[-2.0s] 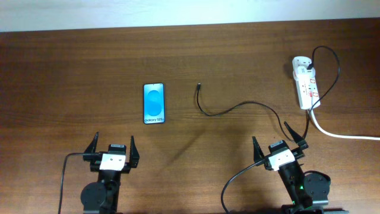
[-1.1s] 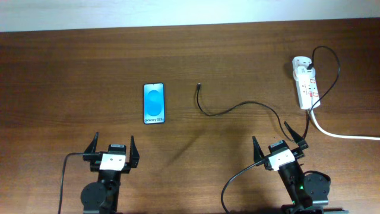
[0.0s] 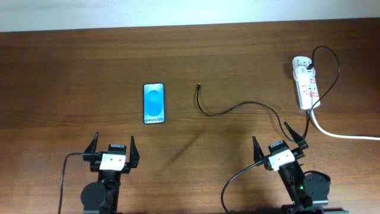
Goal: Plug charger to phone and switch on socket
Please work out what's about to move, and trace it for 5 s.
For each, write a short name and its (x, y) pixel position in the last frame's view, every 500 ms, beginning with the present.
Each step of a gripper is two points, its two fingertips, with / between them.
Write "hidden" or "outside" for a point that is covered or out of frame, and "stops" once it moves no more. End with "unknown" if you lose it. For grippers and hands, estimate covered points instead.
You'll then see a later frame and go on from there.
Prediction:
robot's left gripper: (98, 135)/(130, 137) (98, 135)/(130, 137) (98, 135)/(130, 137) (98, 135)/(130, 137) (98, 135)/(130, 137) (98, 135)/(130, 137) (99, 133)/(132, 136) (96, 126)/(131, 130) (98, 68)/(133, 75) (120, 80)/(148, 83) (119, 72)/(149, 69)

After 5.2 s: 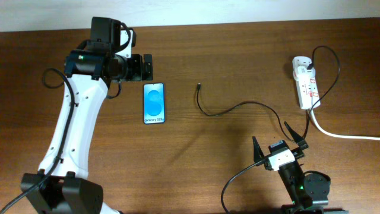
blue-screen Galaxy phone: (154, 103) (154, 103) (154, 103) (154, 103) (154, 103) (154, 103) (154, 103) (154, 103) (160, 93) (166, 82) (174, 80)
robot's left gripper: (120, 72)/(150, 69) (124, 74)/(151, 71) (120, 72)/(151, 67) (129, 83)/(157, 78) (133, 81)/(161, 76) (139, 95)/(165, 93) (140, 105)/(165, 103) (145, 105)/(167, 102) (136, 99)/(155, 95) (159, 86)/(175, 74) (170, 91)/(180, 73)

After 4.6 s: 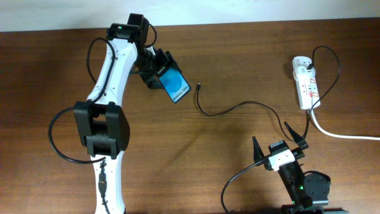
blue-screen Galaxy phone: (170, 81) (174, 80) (178, 79) (178, 79) (181, 74) (185, 68) (189, 61) (188, 65) (187, 68) (187, 69) (187, 71)
robot's left gripper: (165, 86)/(179, 72) (172, 90)/(182, 71) (174, 88)/(184, 69) (174, 89)/(184, 70) (178, 88)/(186, 69) (193, 78)/(198, 55) (188, 73)/(190, 49) (185, 74)/(188, 50) (185, 78)/(188, 55) (185, 81)/(188, 59) (185, 82)/(188, 60)
robot's right gripper: (255, 137)/(284, 123) (255, 137)/(284, 123) (251, 143)/(282, 124) (247, 115)/(273, 99) (240, 104)/(262, 100) (256, 96)/(283, 105) (260, 98)/(287, 108) stops

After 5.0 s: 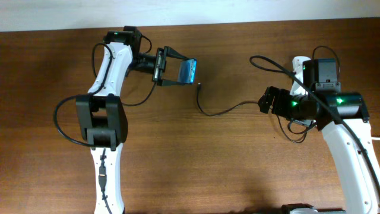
blue-screen Galaxy phone: (187, 71) (189, 74) (191, 78) (186, 78) (190, 78) (190, 78) (195, 81) (203, 85) (242, 87) (281, 90) (276, 82)
robot's left gripper: (185, 82)/(188, 60) (187, 84)/(192, 62) (188, 87)/(193, 66) (182, 87)/(193, 68) (185, 88)/(196, 68) (187, 88)/(197, 68) (188, 87)/(198, 68) (191, 81)/(197, 69) (194, 61)/(201, 49) (193, 61)/(200, 51) (194, 59)/(202, 48)
robot's right gripper: (260, 100)/(287, 110) (260, 100)/(287, 110) (260, 98)/(287, 109) (252, 90)/(277, 100) (211, 77)/(233, 83) (191, 79)/(202, 83) (196, 81)/(197, 82) (204, 84)/(204, 84) (259, 62)/(259, 62) (296, 98)/(296, 98) (253, 73)/(253, 73)

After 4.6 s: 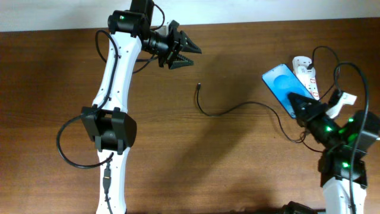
blue-screen Galaxy phone: (289, 90) (273, 80) (257, 70) (244, 61) (242, 60) (237, 57) (217, 47) (166, 33) (148, 31) (149, 31) (145, 31)
robot's left gripper: (193, 62)/(200, 51) (197, 56)/(204, 46) (210, 45)/(214, 37) (233, 57)/(237, 50) (244, 59)/(246, 56) (245, 56)/(245, 56) (233, 48)/(234, 48) (169, 29)/(169, 28) (152, 27)/(152, 26) (152, 27)/(152, 27) (148, 27)/(148, 26)
robot's right gripper: (291, 95)/(291, 96) (246, 69)/(246, 69) (243, 66)/(243, 66) (242, 66)/(242, 66) (240, 65)/(240, 65) (240, 63)/(239, 65) (242, 54)/(236, 71) (219, 74)/(223, 91) (217, 108)/(242, 114) (194, 83)/(220, 79) (196, 85)/(203, 86)

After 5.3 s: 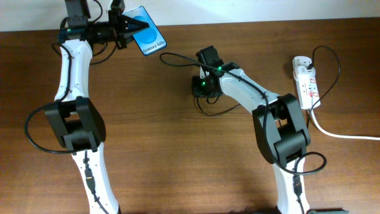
blue-screen Galaxy phone: (145, 31) (145, 31) (161, 34) (183, 40) (191, 43) (192, 43) (190, 42) (188, 42) (189, 42) stops
black charger cable: (275, 112) (272, 111) (272, 114) (270, 115) (264, 112) stops
robot's left gripper: (148, 27)/(148, 26) (148, 27)/(148, 26) (153, 28)/(153, 28) (195, 39)/(195, 38) stops
robot's right gripper: (196, 89)/(202, 89) (198, 92)/(198, 92) (216, 83)/(217, 83) (217, 94)/(217, 94) (201, 84)/(201, 84) stops

